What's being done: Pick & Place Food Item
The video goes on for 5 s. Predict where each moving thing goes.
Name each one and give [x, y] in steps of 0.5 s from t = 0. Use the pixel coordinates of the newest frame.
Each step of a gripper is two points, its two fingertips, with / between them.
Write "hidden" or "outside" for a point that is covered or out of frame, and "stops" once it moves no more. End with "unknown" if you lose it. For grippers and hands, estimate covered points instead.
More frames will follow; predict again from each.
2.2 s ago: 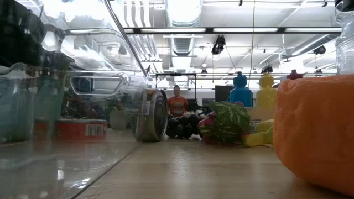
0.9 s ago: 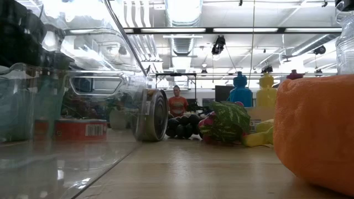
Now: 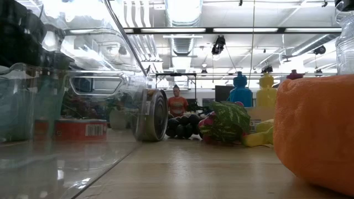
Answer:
clear bottle with black cap: [350, 65] [350, 65] [350, 65] [350, 65] [350, 65] [350, 65] [350, 65] [350, 63] [338, 50] [315, 42] [290, 40]

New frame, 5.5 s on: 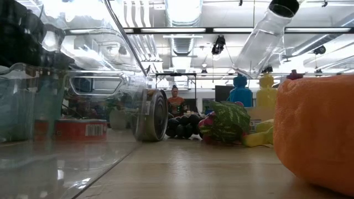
clear bottle with black cap: [265, 38] [267, 50] [272, 61] [273, 69] [269, 74] [266, 78] [264, 83] [262, 88] [261, 92] stops
robot's right gripper: outside/[290, 1] [285, 9]/[288, 11] [287, 21]/[291, 22] [283, 28]/[287, 29] [280, 34]/[284, 35] [274, 36]/[278, 37] [270, 40]/[273, 41] [266, 46]/[269, 47] [263, 53]/[266, 54] stops

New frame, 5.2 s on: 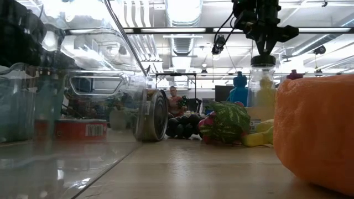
robot's right gripper: [261, 54]/[267, 55] [259, 59]/[264, 60] [257, 56]/[262, 58] [257, 56]/[262, 58] [259, 42]/[264, 44] [264, 16]/[267, 19] outside outside outside outside outside

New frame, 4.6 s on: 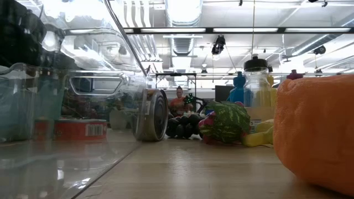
toy orange: [327, 133] [327, 133] [327, 133] [327, 133] [327, 133] [327, 133] [327, 133] [327, 128] [325, 118] [323, 107] [314, 114]
robot's right gripper: outside outside outside [337, 8]/[287, 49] outside/[309, 43] outside/[307, 41] outside/[280, 49] outside/[285, 48] outside/[294, 67] outside/[327, 118] outside/[309, 148]

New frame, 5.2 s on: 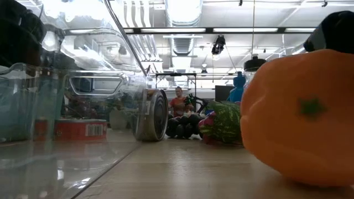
toy orange: [311, 117] [310, 117] [311, 117] [310, 117] [306, 110] [299, 96] hidden hidden hidden [95, 8] [101, 84]
robot's right gripper: outside/[298, 107] [332, 73]/[291, 103] [325, 63]/[285, 99] [317, 65]/[283, 97] [309, 71]/[286, 94] [276, 12]/[262, 48] outside outside outside outside/[108, 2] [93, 58]/[110, 71]

